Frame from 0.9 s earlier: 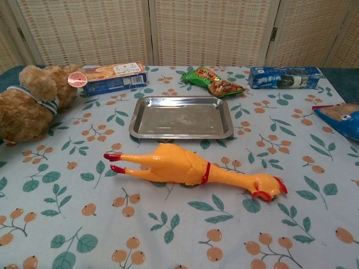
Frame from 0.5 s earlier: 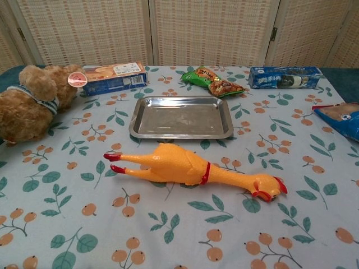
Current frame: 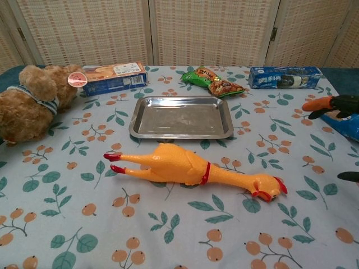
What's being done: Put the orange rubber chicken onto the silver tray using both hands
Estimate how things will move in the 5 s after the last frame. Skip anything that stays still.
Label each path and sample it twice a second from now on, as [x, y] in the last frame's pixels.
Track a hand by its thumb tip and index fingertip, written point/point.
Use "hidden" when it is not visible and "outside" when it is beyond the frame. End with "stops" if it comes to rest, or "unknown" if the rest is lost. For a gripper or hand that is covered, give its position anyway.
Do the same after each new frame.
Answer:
orange rubber chicken: [196, 171] [196, 171] [196, 171] [196, 172] [200, 155] [215, 130] [215, 116] [212, 109] [209, 110] [202, 109] [192, 105]
left robot hand: outside outside outside outside outside [16, 134]/[32, 72] [94, 136]/[108, 76] [145, 137]/[155, 80] [164, 128]/[169, 75] [166, 121]/[170, 74] [160, 116]/[163, 79]
right robot hand: [338, 176]/[303, 108] [248, 179]/[233, 147] [226, 189]/[218, 165] [224, 189]/[222, 170] [234, 161]/[233, 145] [253, 138]/[252, 121] [250, 126]/[251, 108] [245, 120]/[247, 102] [237, 122]/[240, 104] [233, 117]/[236, 100] [233, 108]/[235, 92]

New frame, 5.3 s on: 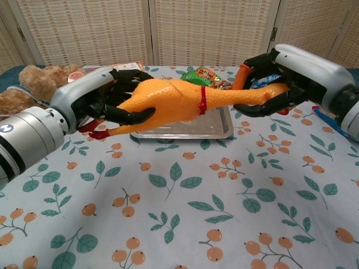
orange rubber chicken: [186, 102] [185, 101] [190, 113] [191, 113] [183, 107] [185, 108] [192, 114] [198, 107] [201, 95] [191, 98] [181, 113]
left robot hand: [155, 110]/[154, 79] [153, 105]/[149, 77] [156, 133]/[167, 95] [156, 134]/[163, 97] [149, 117]/[144, 89] [149, 116]/[147, 89] [155, 119]/[167, 88] [124, 102]/[137, 67] [71, 94]/[82, 53] [53, 98]/[65, 55] [50, 97]/[62, 57]
right robot hand: [234, 106]/[236, 90] [236, 105]/[237, 89] [241, 104]/[240, 90] [241, 104]/[241, 89] [240, 104]/[240, 89] [240, 105]/[241, 89] [245, 106]/[245, 93] [248, 103]/[249, 89] [246, 95]/[249, 83] [229, 102]/[234, 92] [216, 120]/[220, 101]

